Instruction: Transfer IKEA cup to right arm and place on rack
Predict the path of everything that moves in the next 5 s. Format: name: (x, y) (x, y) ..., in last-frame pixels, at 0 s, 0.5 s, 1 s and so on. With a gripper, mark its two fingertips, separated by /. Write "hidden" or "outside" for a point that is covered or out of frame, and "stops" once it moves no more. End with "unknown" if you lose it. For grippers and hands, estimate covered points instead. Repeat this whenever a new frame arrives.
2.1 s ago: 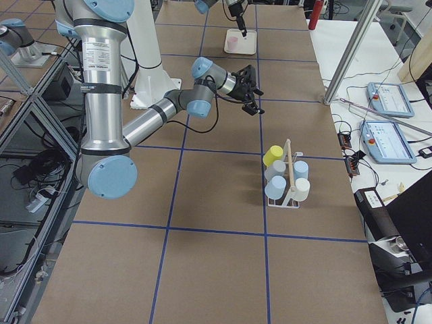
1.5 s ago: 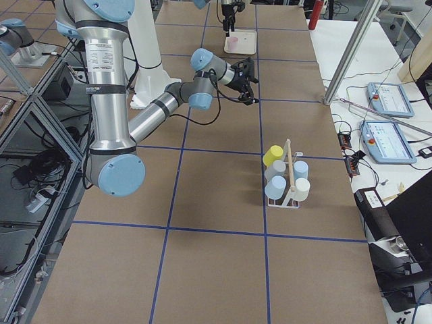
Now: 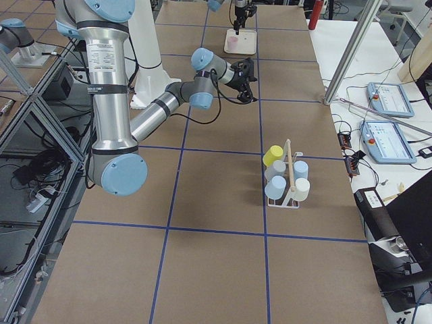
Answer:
pink cup: (232, 43) (232, 43) (232, 43) (232, 43) (234, 41) (236, 39) (239, 36) (257, 26) (270, 21) (272, 23) (275, 25)
robot's left gripper: (243, 27)/(237, 34) (240, 31)/(234, 37) (239, 32)/(233, 39) (237, 35)/(232, 40) (235, 39)/(234, 40) (234, 39)/(234, 40) (241, 30)/(241, 30) (259, 17)/(259, 17) (272, 14)/(272, 14) (278, 11)/(278, 11) (275, 25)/(275, 25)
robot's right gripper: (256, 82)/(256, 100) (256, 82)/(256, 100) (256, 82)/(256, 100) (255, 82)/(255, 100) (255, 81)/(255, 100) (255, 81)/(255, 99) (255, 79)/(256, 97) (256, 75)/(256, 94) (257, 70)/(257, 89) (258, 60)/(258, 80) (260, 52)/(259, 73)

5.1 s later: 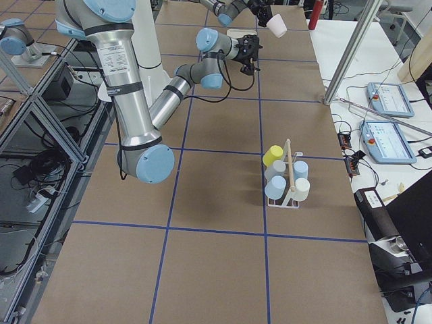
pink cup: (276, 26) (274, 24) (273, 23) (269, 25) (265, 29) (262, 33) (258, 38) (255, 42) stops
robot's left gripper: (274, 28)/(274, 28) (274, 27)/(274, 26) (271, 27)/(271, 26) (266, 30)/(267, 29) (261, 36)/(261, 35) (257, 39)/(257, 38) (252, 43)/(252, 43) (248, 45)/(249, 45) stops
robot's right gripper: (261, 49)/(259, 69) (266, 39)/(263, 61) (260, 34)/(257, 54) (255, 30)/(252, 49) (257, 31)/(254, 49) (259, 32)/(256, 51) stops

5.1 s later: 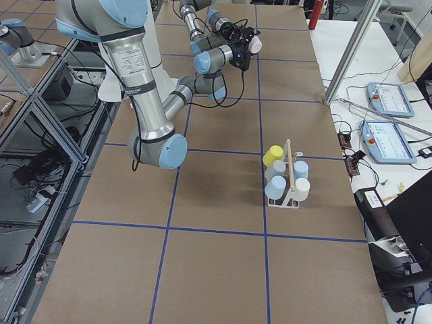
pink cup: (254, 45) (254, 45) (259, 48) (268, 54) (278, 60) (290, 75) (301, 94) (309, 113) (318, 131) (315, 140) (309, 146)
robot's left gripper: (246, 47)/(247, 46) (246, 47)/(247, 46) (245, 51)/(250, 42) (241, 54)/(251, 36) (244, 53)/(250, 35) (252, 53)/(255, 37) (259, 47)/(262, 35) (263, 46)/(265, 36) stops
robot's right gripper: (260, 33)/(257, 51) (260, 33)/(257, 51) (261, 34)/(259, 48) (268, 34)/(266, 48) (283, 47)/(281, 62) (298, 71)/(297, 85) (314, 91)/(313, 103) (329, 112)/(329, 124) (330, 128)/(331, 139) (324, 136)/(326, 147) (318, 139)/(320, 150)

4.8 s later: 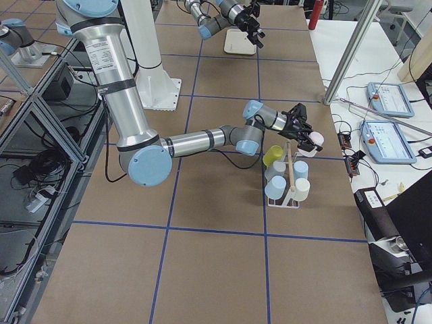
pink cup: (311, 144) (307, 148) (303, 152) (302, 152) (300, 152) (299, 157) stops
robot's left gripper: (263, 46)/(264, 36) (262, 47)/(264, 37) (262, 48)/(263, 39) (262, 48)/(263, 39) (262, 48)/(263, 39) (261, 48)/(263, 39) (263, 44)/(264, 36) (267, 28)/(266, 27) (273, 10)/(268, 16) outside/(270, 0) outside
robot's right gripper: (320, 138)/(321, 149) (315, 141)/(316, 152) (311, 146)/(312, 157) (309, 145)/(311, 156) (307, 145)/(309, 157) (304, 139)/(307, 154) (307, 127)/(311, 143) (298, 124)/(303, 142) (281, 146)/(290, 164) (268, 171)/(279, 193) (256, 190)/(264, 213)

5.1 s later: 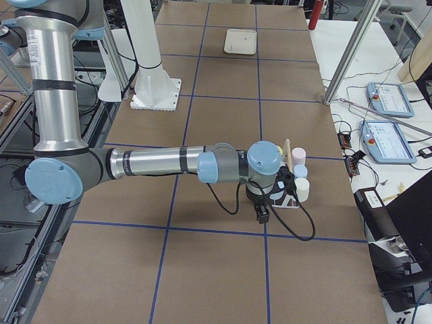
robot's right gripper: (251, 195)/(258, 219) (237, 210)/(242, 234) (241, 209)/(245, 234) (245, 202)/(249, 226) (244, 201)/(247, 225) (239, 202)/(242, 226) (238, 201)/(241, 226) (239, 200)/(241, 224) (235, 204)/(237, 228) (231, 206)/(233, 231) (232, 206)/(233, 230)

